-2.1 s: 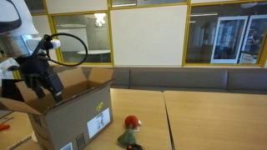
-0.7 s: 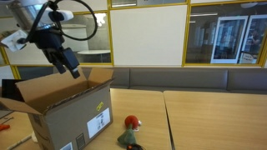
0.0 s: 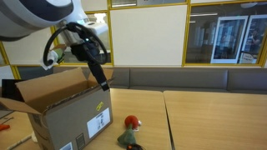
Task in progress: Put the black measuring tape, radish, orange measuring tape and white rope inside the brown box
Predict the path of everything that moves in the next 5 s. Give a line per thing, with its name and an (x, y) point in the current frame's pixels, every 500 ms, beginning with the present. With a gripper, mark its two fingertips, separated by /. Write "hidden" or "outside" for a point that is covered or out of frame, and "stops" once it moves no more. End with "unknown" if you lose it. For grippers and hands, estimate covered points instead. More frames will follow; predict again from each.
black measuring tape: (134, 148) (134, 148) (134, 148) (134, 148) (134, 148) (134, 148) (134, 148) (135, 146) (137, 125) (121, 90) (98, 64)
gripper: (107, 89)/(102, 80) (116, 120)/(118, 104) (120, 140)/(128, 122) outside/(132, 133) outside/(134, 138) outside/(134, 142) outside/(131, 148) outside/(133, 147) (133, 129)/(132, 123) (125, 92)/(122, 88) (94, 62)/(91, 59)

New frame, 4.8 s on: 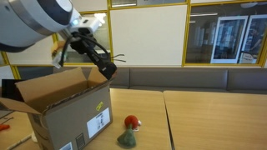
black measuring tape: (109, 71) (85, 60) (78, 70) hidden hidden hidden hidden hidden hidden hidden hidden
gripper: (106, 72)/(103, 69) (82, 60)/(79, 57) (75, 74)/(72, 71) (77, 92)/(74, 89) (77, 105)/(75, 101) (78, 104)/(73, 97) (82, 94)/(75, 87) (85, 66)/(78, 60) (107, 56)/(99, 49) (142, 87)/(126, 75) (147, 116)/(130, 103)

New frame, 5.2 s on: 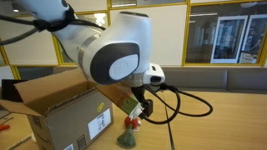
red plush radish with green leaves: (129, 132) (129, 132) (129, 132) (129, 132) (129, 132) (129, 132) (132, 129) (136, 127) (140, 124) (140, 104) (123, 79)
gripper: (143, 118)/(126, 105) (143, 118)/(128, 108) (144, 121)/(130, 112) (141, 124)/(128, 116) (137, 128)/(124, 121) (136, 131)/(124, 124) (133, 130)/(125, 126) (132, 128)/(130, 126) (142, 123)/(140, 121) (143, 103)/(141, 102) (127, 76)/(125, 75)

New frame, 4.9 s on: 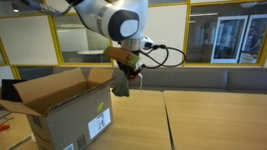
red plush radish with green leaves: (126, 81) (110, 62) (93, 70) (77, 80) hidden hidden hidden hidden hidden hidden hidden
brown cardboard box: (66, 112) (66, 112) (67, 112) (67, 112) (68, 113) (68, 114) (70, 115) (76, 117) (87, 119) (104, 123) (122, 127)
gripper: (129, 79)/(127, 78) (114, 57)/(112, 57) (95, 64)/(92, 63) (80, 77)/(78, 77) (74, 96)/(72, 95) (74, 112)/(71, 110) (80, 119)/(69, 114) (94, 125)/(81, 121) (108, 128)/(95, 126) (129, 132)/(115, 127) (150, 133)/(135, 126)

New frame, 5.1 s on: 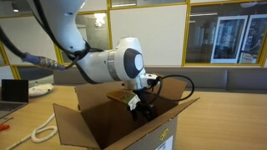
gripper: (152, 129)/(137, 121) (137, 92)/(123, 89) (108, 75)/(95, 74) (85, 78)/(73, 78) (79, 90)/(66, 89) (82, 106)/(70, 105) (82, 111)/(71, 110) (82, 106)/(71, 105) (85, 103)/(75, 101) (90, 104)/(80, 102) (91, 104)/(81, 102)

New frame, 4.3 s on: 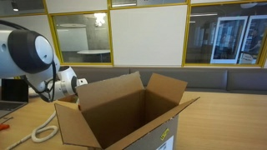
orange measuring tape: (84, 107) (84, 107) (84, 107) (84, 107) hidden hidden hidden hidden (111, 65) (120, 55) (123, 47)
gripper: (88, 104)/(78, 102) (91, 104)/(82, 102) (90, 104)/(80, 102) (88, 106)/(79, 103) (88, 106)/(80, 104) (91, 106)/(83, 103) (97, 98)/(90, 95) (104, 80)/(97, 78) (113, 66)/(106, 63) (124, 55)/(115, 52) (127, 46)/(119, 45)

